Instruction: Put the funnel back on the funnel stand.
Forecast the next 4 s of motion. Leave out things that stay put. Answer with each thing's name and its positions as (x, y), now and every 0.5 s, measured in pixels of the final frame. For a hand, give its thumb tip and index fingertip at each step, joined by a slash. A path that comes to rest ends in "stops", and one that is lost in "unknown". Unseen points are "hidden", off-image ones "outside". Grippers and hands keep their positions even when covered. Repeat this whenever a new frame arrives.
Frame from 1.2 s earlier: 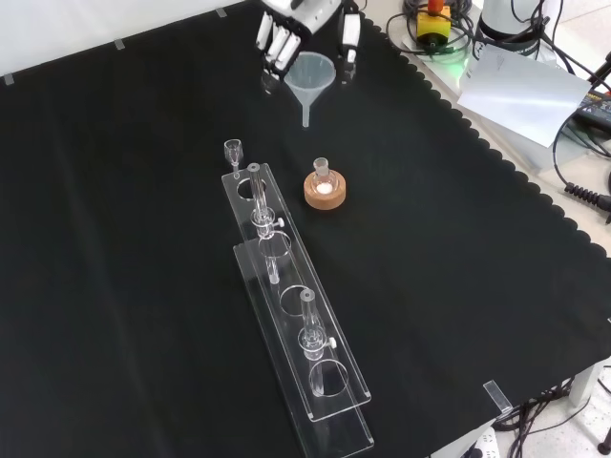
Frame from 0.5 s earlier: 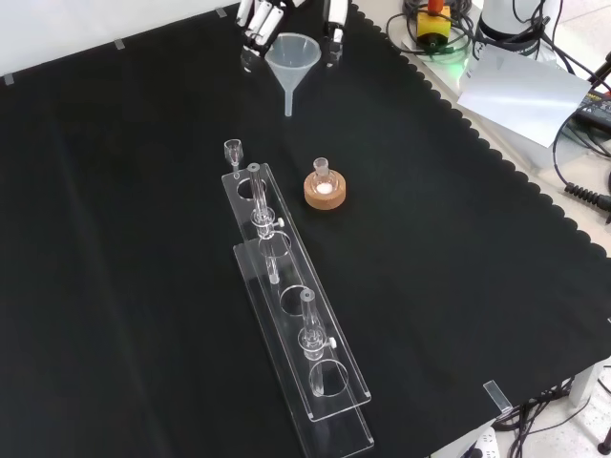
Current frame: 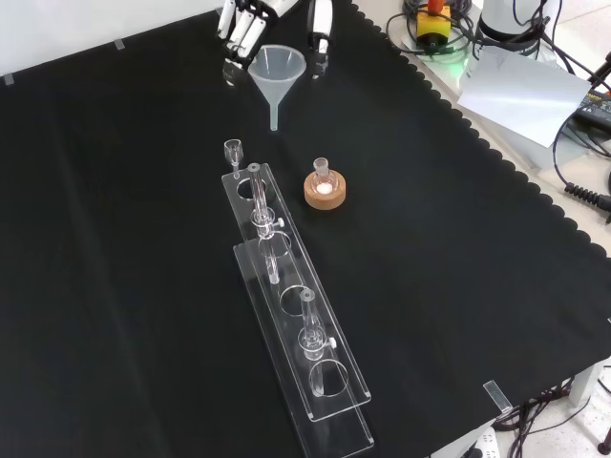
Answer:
translucent plastic funnel: (276, 76) (265, 103) (255, 129) (253, 140) (250, 150) (246, 162) (244, 173) stops
white five-fingered robot hand: (317, 73)/(232, 80) (307, 99)/(221, 111) (297, 125)/(210, 142) (294, 137)/(210, 156) (290, 146)/(208, 165) (284, 155)/(203, 175) (285, 152)/(198, 171) (300, 129)/(205, 144) (326, 90)/(229, 92)

